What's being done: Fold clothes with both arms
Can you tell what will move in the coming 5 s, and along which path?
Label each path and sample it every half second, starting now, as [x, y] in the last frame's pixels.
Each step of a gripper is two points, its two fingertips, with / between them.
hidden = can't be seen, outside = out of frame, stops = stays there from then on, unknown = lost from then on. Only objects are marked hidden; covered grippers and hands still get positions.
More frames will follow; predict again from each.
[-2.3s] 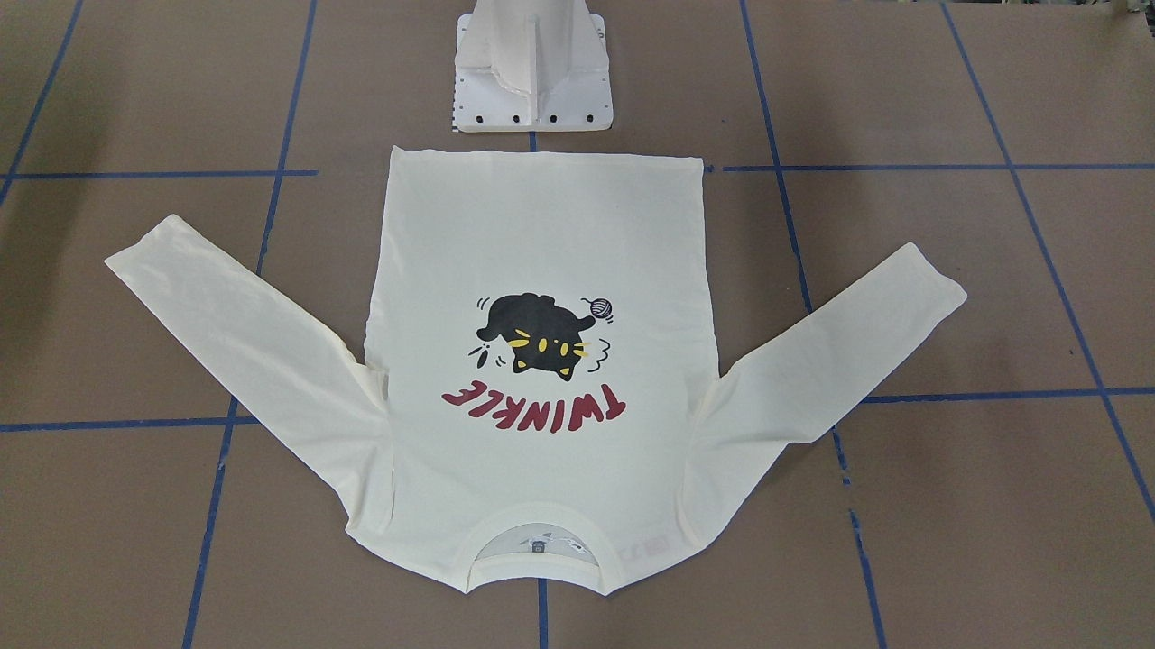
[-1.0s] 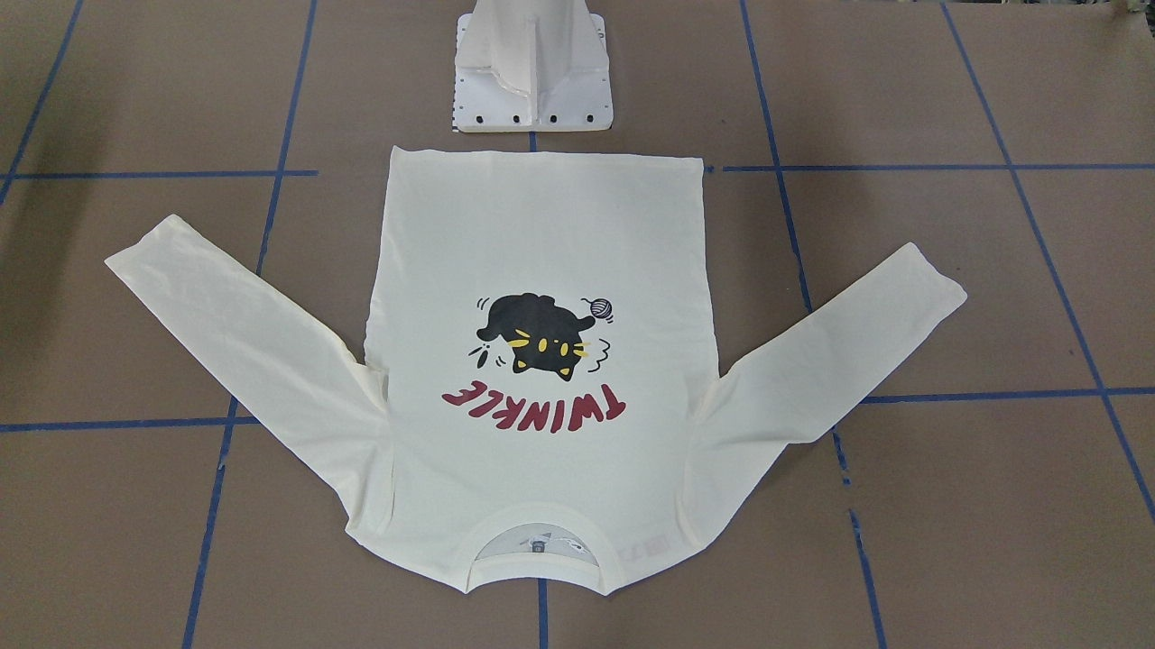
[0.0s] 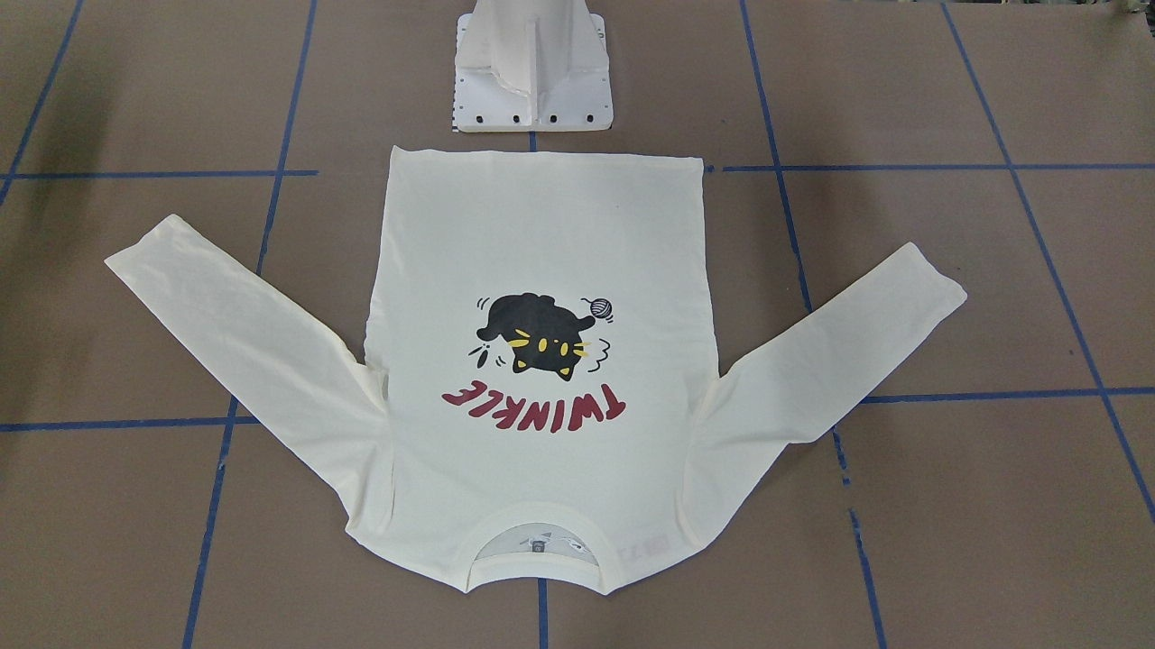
cream long-sleeve shirt with cat print: [538, 373] [538, 373] [538, 373] [538, 373] [538, 373] [538, 373] [538, 373] [541, 374] [547, 375] [559, 376] [568, 376]
robot's right gripper: outside [100, 245]/[46, 247] [125, 256]/[82, 258] [125, 258]/[88, 261] [131, 262]/[98, 264] [132, 268]/[107, 270] [124, 269]/[123, 269] [144, 263]/[143, 263] [194, 308]/[194, 308] [318, 326]/[317, 325] [527, 367]/[526, 367]

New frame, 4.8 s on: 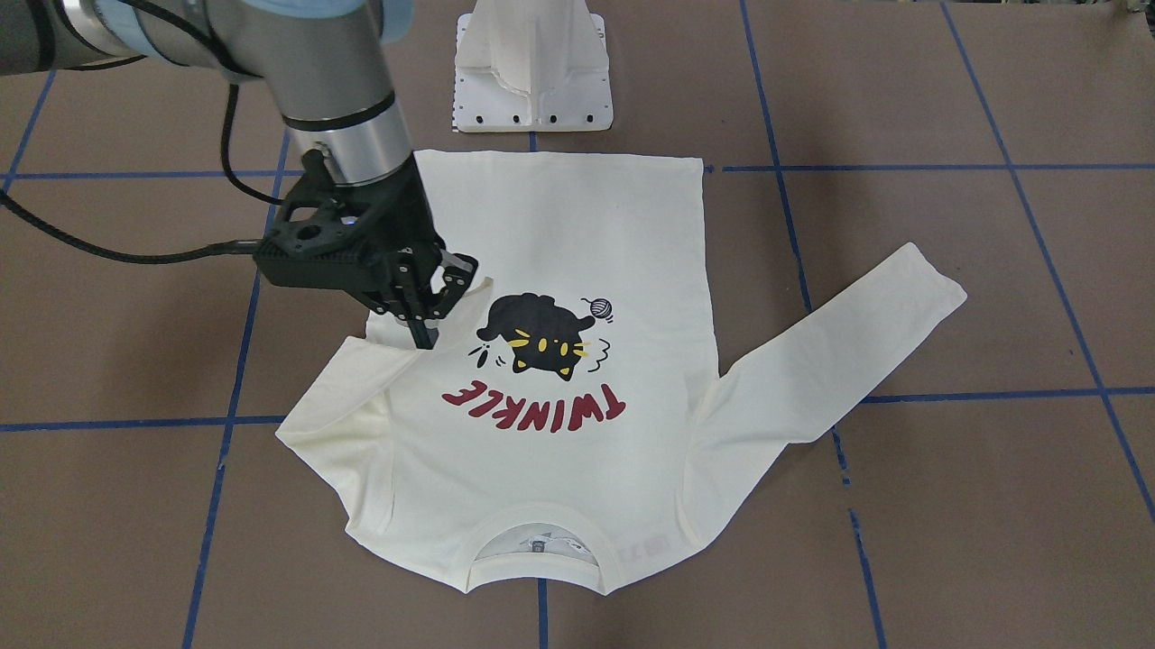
robot's left gripper: outside outside outside outside outside/[1153, 224] [1085, 268]/[1015, 222] [1008, 258]/[945, 224] [980, 254]/[923, 227] [953, 258]/[909, 237] [935, 258]/[896, 238] [931, 261]/[904, 247]
robot's right gripper: [427, 344]/[426, 344] [613, 375]/[612, 375] [697, 382]/[684, 380] [739, 390]/[667, 375] [622, 411]/[542, 392] [402, 429]/[316, 426] [150, 358]/[61, 372] outside outside outside outside

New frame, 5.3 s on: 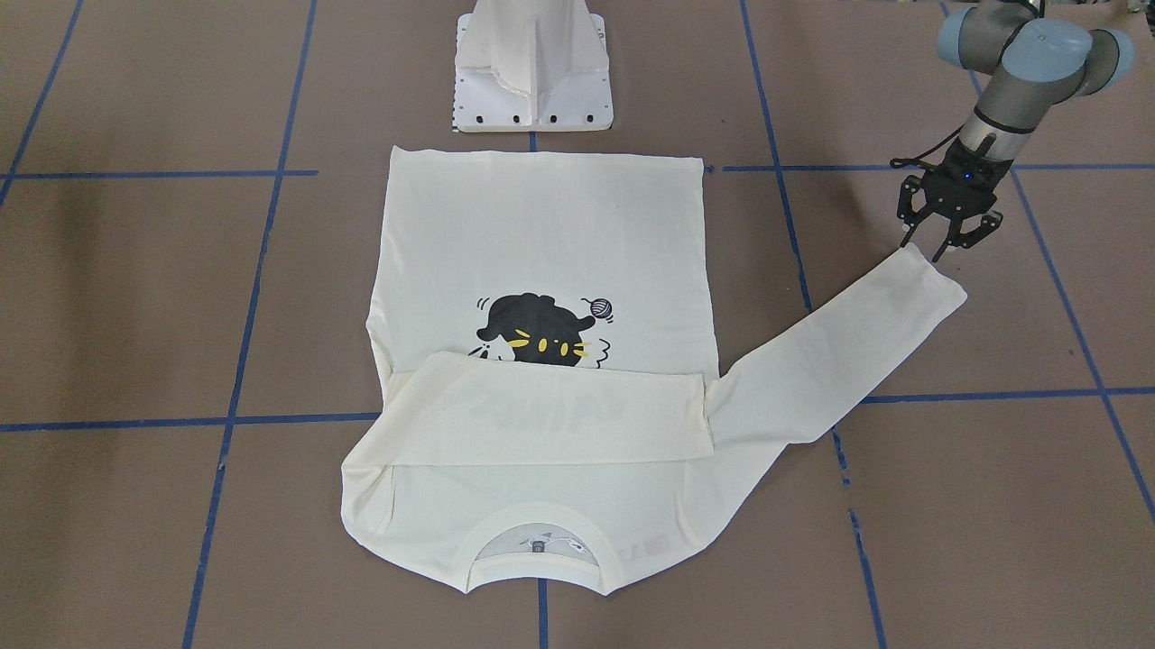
cream long-sleeve shirt with cat print: [577, 373] [577, 373] [577, 373] [577, 373] [573, 375] [558, 374] [548, 373] stops
robot's left gripper: [932, 261]/[903, 247] [928, 261]/[900, 247] [915, 257]/[914, 257] [909, 266]/[908, 266] [885, 321]/[884, 321] [774, 347]/[773, 347] [574, 341]/[573, 340] [467, 340]/[466, 340] [443, 349]/[442, 349] [410, 339]/[386, 329] [445, 338]/[384, 305]

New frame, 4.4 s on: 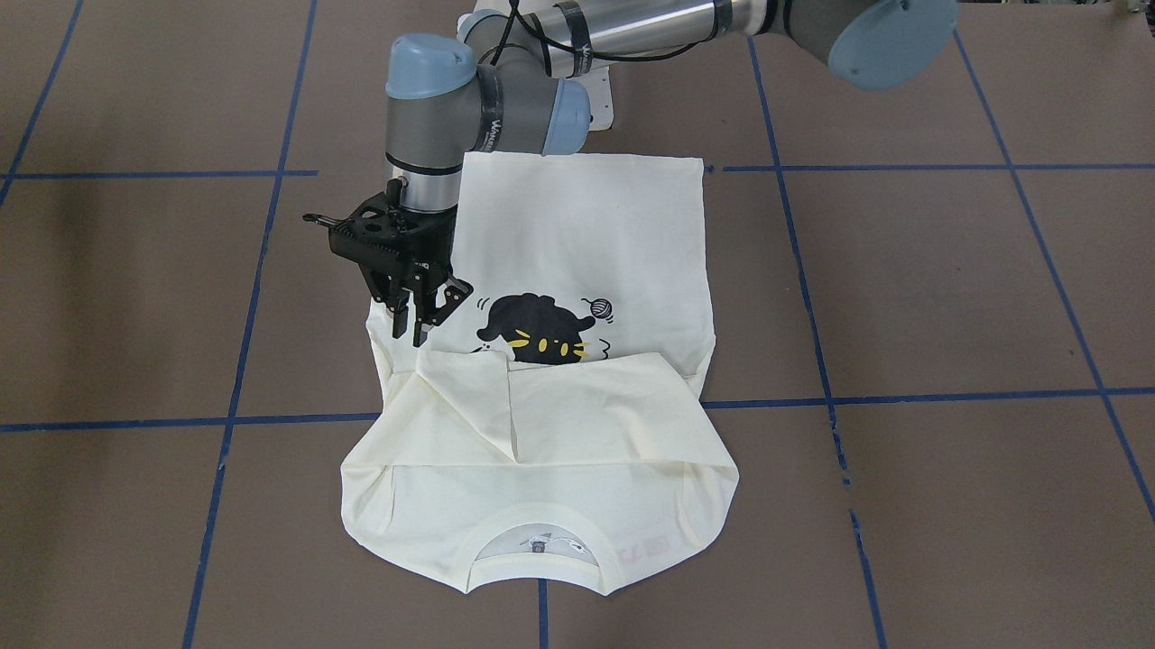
robot's left gripper: [413, 341]/[407, 338] [425, 335]/[369, 306] [555, 353]/[495, 313] [745, 369]/[682, 322] [845, 366]/[779, 316] [845, 357]/[779, 306] stops
robot's right gripper: outside outside [21, 258]/outside [231, 295]/[148, 318] [392, 301]/[318, 311] [467, 338]/[421, 341] [511, 353]/[472, 354] [516, 365]/[482, 367] [506, 366]/[478, 369] [493, 371]/[489, 372] [451, 395]/[450, 395]

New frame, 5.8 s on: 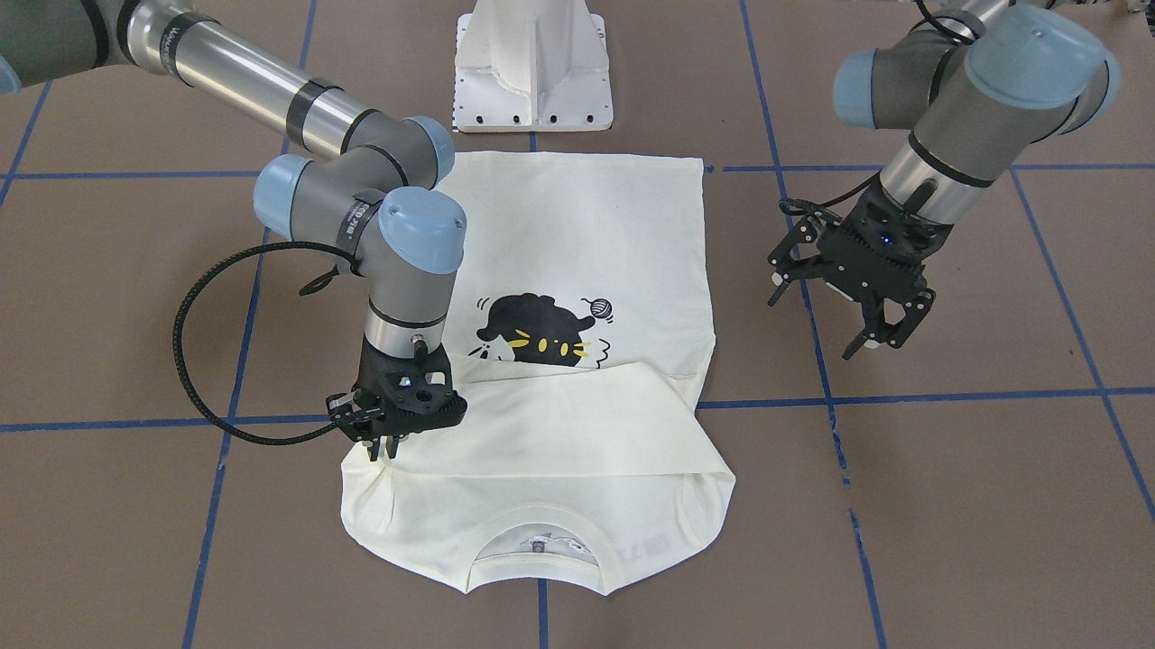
robot's left gripper: [842, 353]/[775, 305] [837, 348]/[767, 303] [818, 299]/[749, 263] [746, 221]/[685, 199] [719, 172]/[673, 164] [711, 163]/[677, 161] [712, 170]/[682, 168] [709, 172]/[682, 171] [705, 170]/[682, 170] [699, 167]/[682, 166] [690, 163]/[686, 163]
robot's right gripper: [385, 454]/[377, 455] [435, 436]/[368, 444] [428, 324]/[360, 322] [420, 172]/[364, 169] [413, 123]/[365, 119] stops

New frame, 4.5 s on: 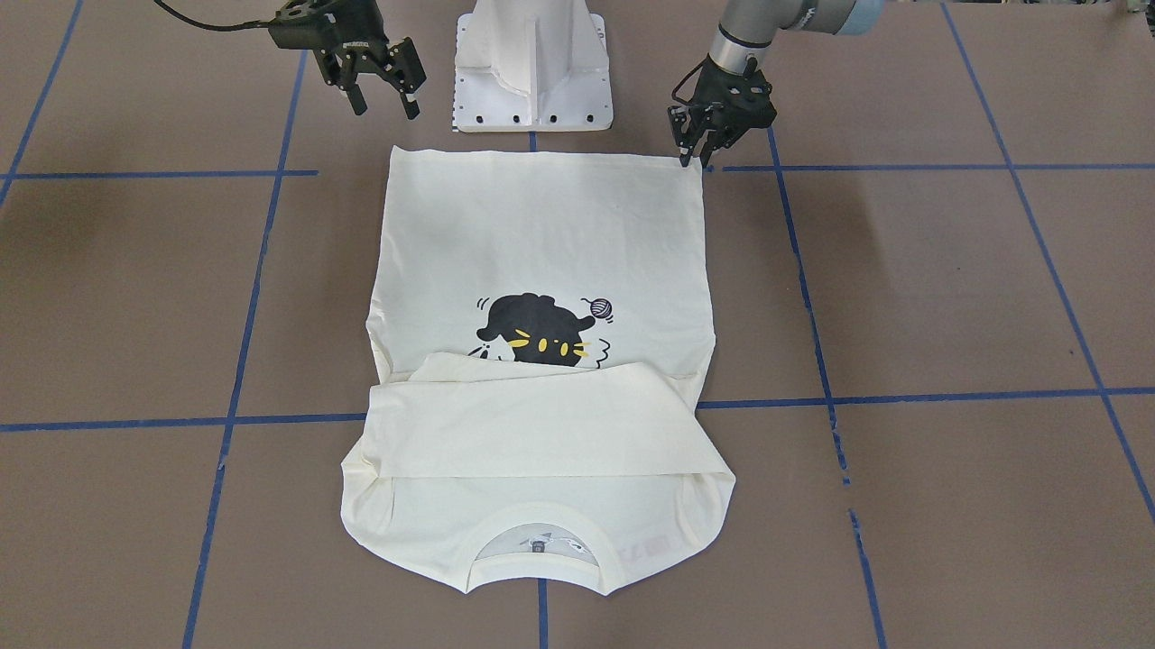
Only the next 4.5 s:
cream long-sleeve shirt with cat print: [540, 370] [540, 370] [539, 370] [539, 370] [538, 370] [538, 369] [538, 368] [536, 346] [534, 304] [531, 262]
robot's left gripper: [699, 167]/[682, 166] [690, 163]/[686, 163] [683, 159]/[682, 159] [673, 151]/[671, 151] [672, 151]/[671, 151] [672, 151]/[671, 151] [671, 150]/[670, 149] [664, 103]/[663, 103] outside [684, 55]/[682, 55]
robot's right gripper: [414, 119]/[365, 115] [414, 119]/[365, 115] [412, 131]/[371, 125] [404, 149]/[375, 142] [410, 153]/[383, 146] [407, 154]/[394, 152] [397, 156]/[396, 156] [381, 108]/[381, 108] [346, 23]/[346, 23] [335, 53]/[335, 53]

